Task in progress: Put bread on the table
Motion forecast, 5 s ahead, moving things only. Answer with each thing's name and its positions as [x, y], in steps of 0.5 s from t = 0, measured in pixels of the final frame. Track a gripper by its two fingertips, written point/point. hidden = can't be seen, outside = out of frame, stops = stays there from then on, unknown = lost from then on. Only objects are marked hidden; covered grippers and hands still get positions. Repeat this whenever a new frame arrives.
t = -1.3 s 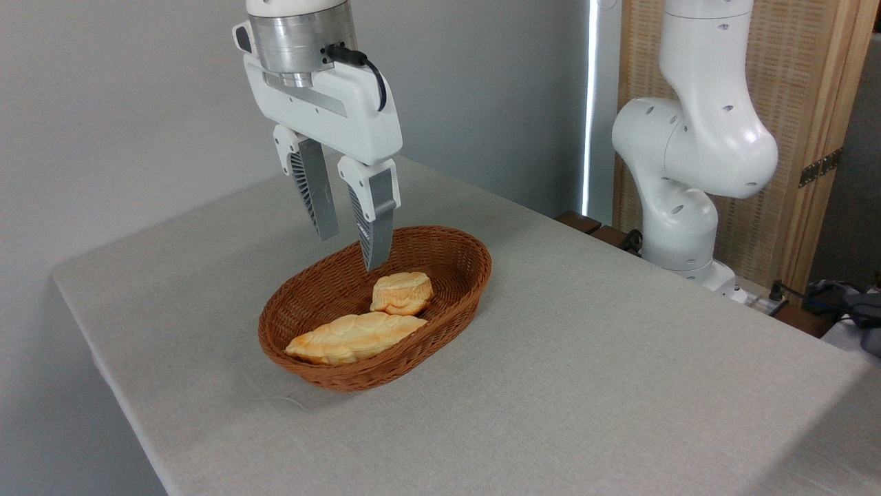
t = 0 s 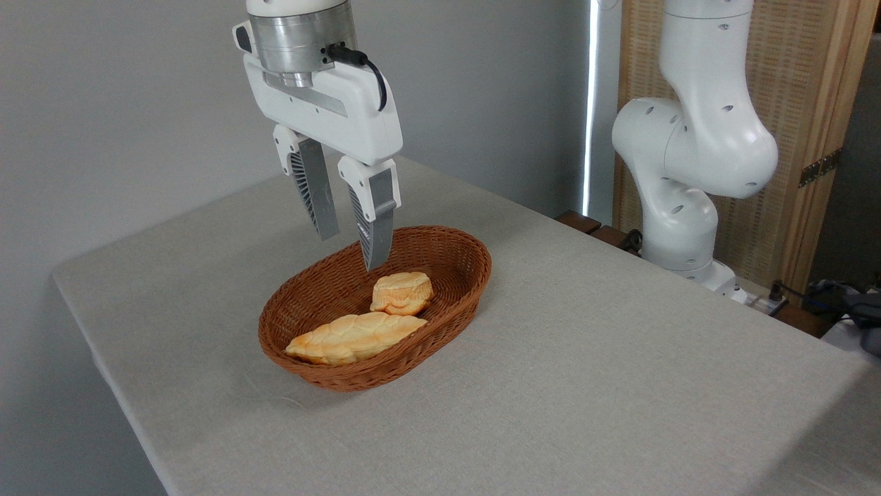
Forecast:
round bread roll: [402, 293] [402, 293] [404, 295] [406, 296] [405, 297] [405, 298] [398, 295] [391, 291] [394, 278] [420, 281] [446, 301]
robot gripper: [373, 267]/[328, 237] [383, 275]/[349, 248] [397, 285]/[373, 261] [406, 296]/[390, 273] [403, 301]/[391, 280] [399, 307]/[392, 287] [391, 302]/[385, 281] [381, 293]/[376, 274] [384, 277]/[373, 260] [412, 281]/[397, 263] [435, 285]/[416, 265]

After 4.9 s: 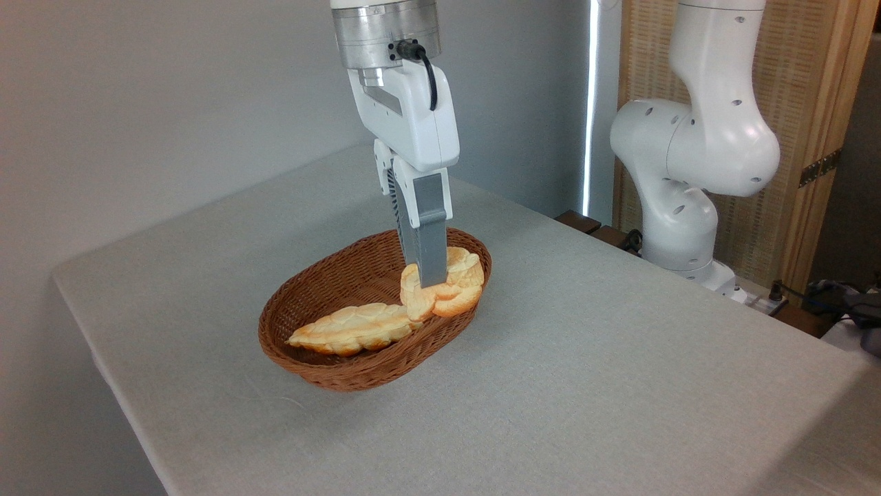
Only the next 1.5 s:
round bread roll: [442, 284] [464, 372] [468, 390] [468, 390]
robot gripper: [434, 284]/[417, 266] [438, 291]/[413, 262] [401, 284]/[364, 253] [363, 276]/[317, 244]

